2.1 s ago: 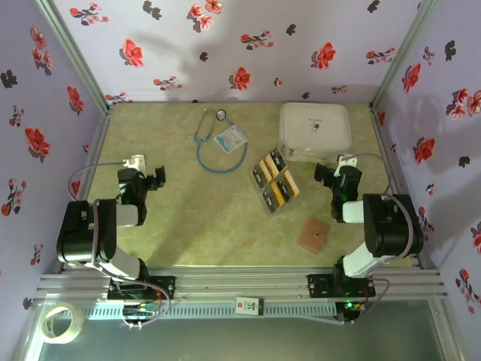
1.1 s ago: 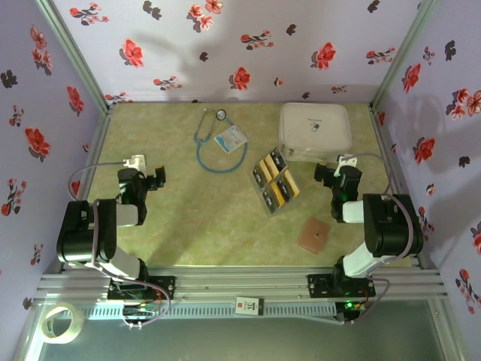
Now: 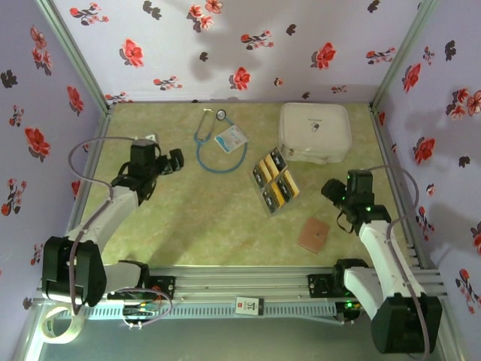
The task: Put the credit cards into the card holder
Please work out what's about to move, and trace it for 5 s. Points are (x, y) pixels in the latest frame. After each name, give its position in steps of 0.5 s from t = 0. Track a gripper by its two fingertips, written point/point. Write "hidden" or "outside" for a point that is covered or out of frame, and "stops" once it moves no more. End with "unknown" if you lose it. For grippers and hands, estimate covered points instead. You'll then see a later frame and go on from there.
brown leather card holder: (313, 235) (313, 235) (313, 235) (311, 234) (309, 230) (308, 226) stops
robot's left gripper: (150, 160)/(176, 154) (175, 175)/(200, 171) (179, 174)/(204, 170) (179, 174)/(204, 170) (179, 174)/(204, 170) (179, 173)/(204, 169) (182, 170)/(207, 167) (185, 171)/(210, 168) stops
robot's right gripper: (329, 187)/(343, 198) (321, 223)/(333, 234) (317, 233)/(330, 244) (310, 231)/(322, 241) (310, 234)/(316, 239) (307, 231)/(318, 241) (314, 222)/(326, 234) (316, 219)/(324, 229) (316, 221)/(325, 231) (319, 222)/(321, 225) (317, 220)/(321, 224)

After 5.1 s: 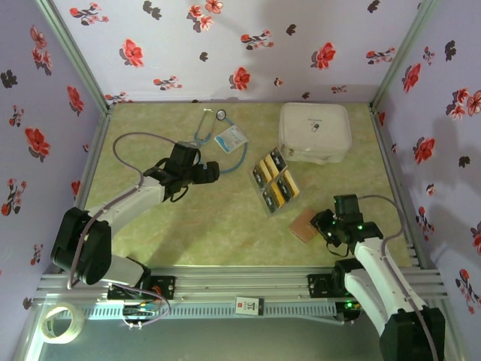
brown leather card holder: (307, 225) (307, 225) (306, 224) (305, 223) (304, 217) (307, 188) (302, 162) (262, 149) (223, 135) (214, 133) (214, 133)
robot's left gripper: (189, 171)/(214, 169) (191, 172)/(216, 170) (191, 172)/(216, 170) (191, 172)/(217, 169) (192, 171)/(217, 169) (194, 161)/(220, 158) (193, 144)/(216, 137) (192, 136)/(208, 124) (200, 135)/(209, 120) (202, 140)/(209, 126) (201, 139)/(206, 127)
robot's right gripper: (314, 222)/(320, 229) (309, 233)/(316, 241) (301, 231)/(307, 238) (303, 233)/(305, 235) (305, 232)/(305, 232) (310, 210)/(310, 210) (298, 164)/(298, 164) (240, 145)/(240, 145) (221, 142)/(221, 142) (218, 140)/(218, 140) (217, 141)/(217, 141)

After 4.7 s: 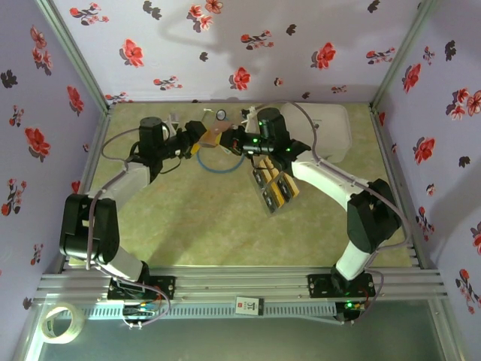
brown leather card holder: (214, 133) (213, 133) (213, 133) (213, 134) (212, 135) (210, 141) (208, 146) (206, 152) stops
robot's left gripper: (201, 141)/(208, 129) (202, 137)/(206, 127) (203, 135)/(206, 125) (203, 140)/(207, 130) (205, 135)/(206, 129) (205, 132)/(206, 131) (200, 145)/(201, 144) (198, 151)/(200, 150) stops
robot's right gripper: (217, 141)/(217, 141) (217, 141)/(217, 141) (217, 143)/(217, 143) (217, 143)/(217, 143) (216, 142)/(216, 142) (217, 142)/(221, 146) (230, 144)/(243, 151) (209, 146)/(223, 152) (208, 155)/(220, 160) (234, 164)/(246, 170) (219, 153)/(229, 160)

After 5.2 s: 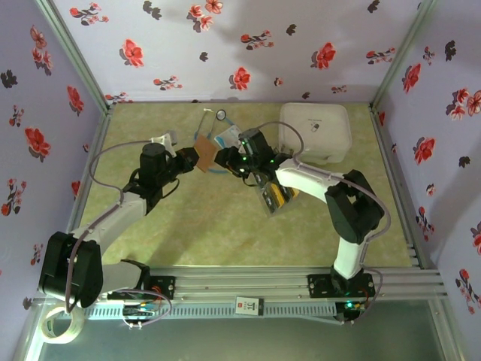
brown leather card holder: (204, 153) (204, 164) (207, 181) (200, 195) (205, 197) (208, 198) stops
robot's left gripper: (196, 151)/(197, 150) (193, 164)/(196, 162) (188, 181)/(197, 175) (184, 192)/(194, 185) (179, 198)/(192, 190) (183, 192)/(195, 185) (192, 186)/(193, 186) (192, 186)/(195, 185) (193, 183)/(196, 182) stops
robot's right gripper: (216, 161)/(223, 166) (219, 168)/(219, 168) (211, 166)/(211, 166) (215, 181)/(215, 181) (236, 190)/(236, 190) (236, 191)/(236, 191) (236, 194)/(243, 197) (221, 191)/(226, 192) (223, 199)/(226, 200) stops

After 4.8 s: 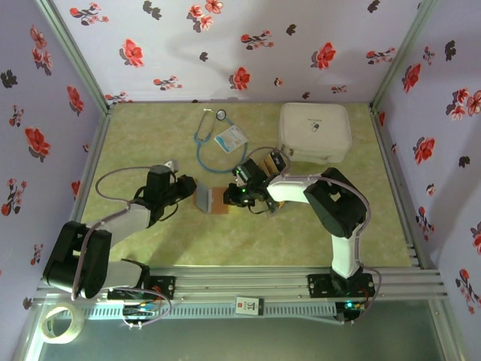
robot's left gripper: (194, 182)/(194, 181) (193, 183)/(198, 181) (192, 184)/(193, 183) (196, 179)/(196, 179) (198, 182)/(198, 181) (192, 188)/(192, 188) (185, 190)/(191, 188) (186, 199)/(193, 197) (189, 185)/(198, 183) (196, 192)/(203, 190) (195, 202)/(202, 201)
robot's right gripper: (226, 201)/(228, 202) (225, 200)/(227, 201) (225, 200)/(227, 201) (225, 201)/(226, 201) (225, 200)/(226, 200) (226, 191)/(228, 192) (221, 197)/(223, 197) stops

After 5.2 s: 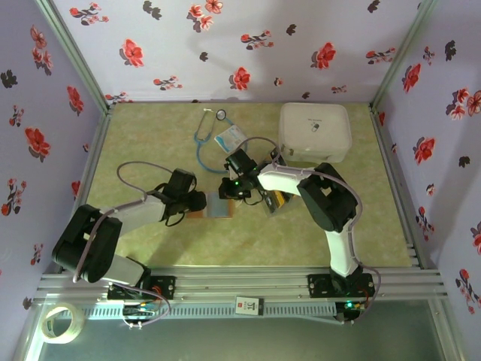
robot's left gripper: (195, 202)/(203, 200) (194, 202)/(205, 200) (196, 202)/(208, 201) (198, 200)/(211, 201) (198, 199)/(211, 201) (199, 199)/(211, 201) (189, 195)/(209, 195) (171, 192)/(195, 186) stops
robot's right gripper: (222, 196)/(225, 196) (218, 196)/(221, 196) (216, 195)/(219, 195) (215, 195)/(219, 195) (214, 189)/(223, 191) (215, 191)/(225, 194) (209, 189)/(219, 192) (192, 179)/(201, 183) (193, 190)/(202, 193) (219, 193)/(229, 195) (244, 219)/(255, 220)

